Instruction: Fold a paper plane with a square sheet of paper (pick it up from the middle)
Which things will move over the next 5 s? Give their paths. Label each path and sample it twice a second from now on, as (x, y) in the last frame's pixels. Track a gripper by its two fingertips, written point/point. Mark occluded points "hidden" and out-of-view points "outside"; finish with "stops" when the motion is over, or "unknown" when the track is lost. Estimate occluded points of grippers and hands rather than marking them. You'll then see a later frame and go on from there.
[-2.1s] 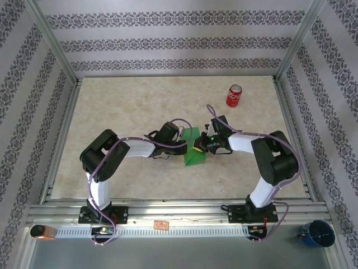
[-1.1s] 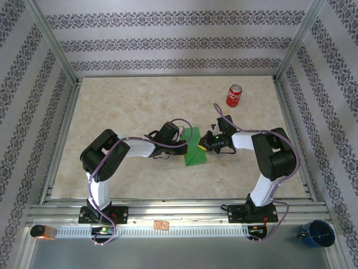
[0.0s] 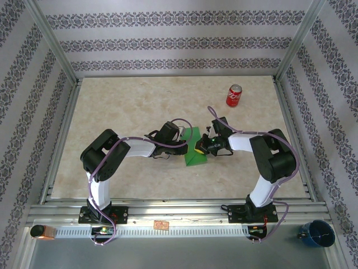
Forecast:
robot's left gripper: (187, 149)/(187, 149) (184, 143)/(188, 143) (194, 150)/(194, 150) (197, 155)/(197, 155) (195, 158)/(195, 158) (192, 162)/(192, 162) (191, 163)/(191, 163) (188, 167)/(188, 167) (194, 156)/(194, 156) (192, 161)/(192, 161) (192, 161)/(192, 161)

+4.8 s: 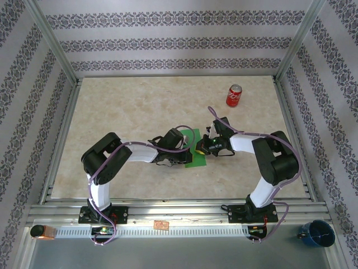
robot's left gripper: (192, 161)/(192, 161) (192, 161)/(192, 161) (192, 161)/(192, 161) (192, 161)/(192, 161) (192, 161)/(192, 161) (192, 161)/(192, 161) (192, 160)/(192, 160) (196, 154)/(197, 154) (191, 161)/(191, 161) (185, 168)/(186, 168) (191, 150)/(191, 150)
robot's right gripper: (195, 149)/(196, 150) (193, 153)/(193, 153) (199, 146)/(199, 146) (200, 138)/(201, 138) (199, 146)/(199, 146) (198, 141)/(198, 141) (199, 148)/(199, 148) stops

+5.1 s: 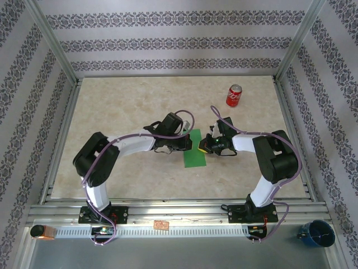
green paper sheet: (193, 148) (193, 150) (192, 151) (192, 151) (192, 151) (192, 151) (191, 151) (191, 151) (191, 151) (196, 144) (211, 140)
robot's left gripper: (191, 147)/(191, 147) (189, 153)/(189, 153) (189, 154)/(189, 154) (188, 155)/(188, 155) (188, 155)/(188, 155) (188, 155)/(188, 155) (188, 155)/(189, 155) (188, 155)/(189, 155) (185, 155)/(188, 155) (177, 142)/(185, 141) (158, 135)/(176, 135)
robot's right gripper: (199, 148)/(199, 148) (199, 147)/(199, 147) (201, 153)/(204, 155) (199, 159)/(203, 161) (199, 163)/(203, 165) (193, 156)/(198, 160) (194, 148)/(198, 152) (195, 147)/(197, 149) (195, 148)/(196, 148) (199, 140)/(199, 140) (211, 134)/(212, 134)

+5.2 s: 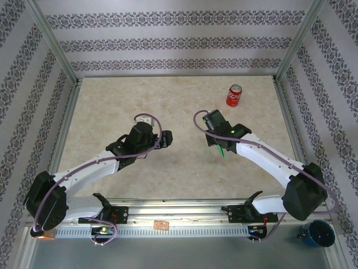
green paper sheet: (218, 140) (207, 147) (193, 149) stops
robot's left gripper: (150, 135)/(169, 134) (134, 140)/(152, 135) (137, 143)/(154, 137) (160, 145)/(170, 142) (167, 150)/(176, 147) (173, 148)/(181, 145) (177, 148)/(183, 145) (180, 148)/(186, 145) (182, 148)/(187, 146) (184, 147)/(189, 144) (185, 147)/(188, 145)
robot's right gripper: (216, 133)/(216, 133) (205, 138)/(205, 138) (178, 148)/(185, 145) (200, 146)/(202, 146) (200, 150)/(200, 151) stops

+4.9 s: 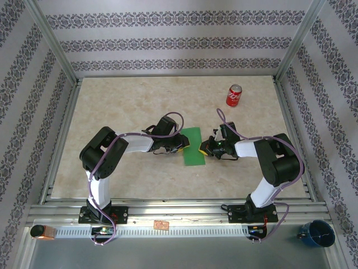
green paper sheet: (192, 147) (191, 147) (189, 148) (187, 148) (187, 148) (187, 148) (187, 148) (187, 148) (186, 148) (181, 150) (177, 153)
robot's left gripper: (185, 147)/(189, 145) (184, 146)/(185, 145) (180, 147)/(181, 147) (179, 146)/(180, 146) (179, 146)/(180, 146) (179, 146)/(180, 146) (178, 146)/(179, 146) (178, 146)/(179, 146) (178, 147)/(178, 146) (168, 145)/(175, 141) (174, 136)/(179, 134)
robot's right gripper: (199, 149)/(199, 149) (199, 148)/(201, 149) (190, 149)/(194, 148) (180, 167)/(185, 160) (179, 167)/(184, 158) (180, 168)/(185, 160) (181, 163)/(185, 159) (183, 162)/(185, 159) (184, 160)/(184, 159) (181, 164)/(181, 164) (175, 163)/(175, 163)

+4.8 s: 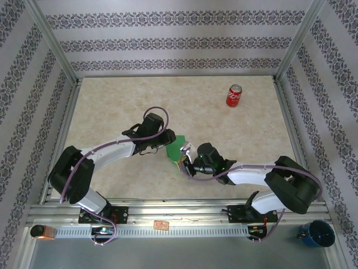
robot's left gripper: (167, 141)/(174, 138) (177, 140)/(181, 138) (176, 147)/(179, 146) stops

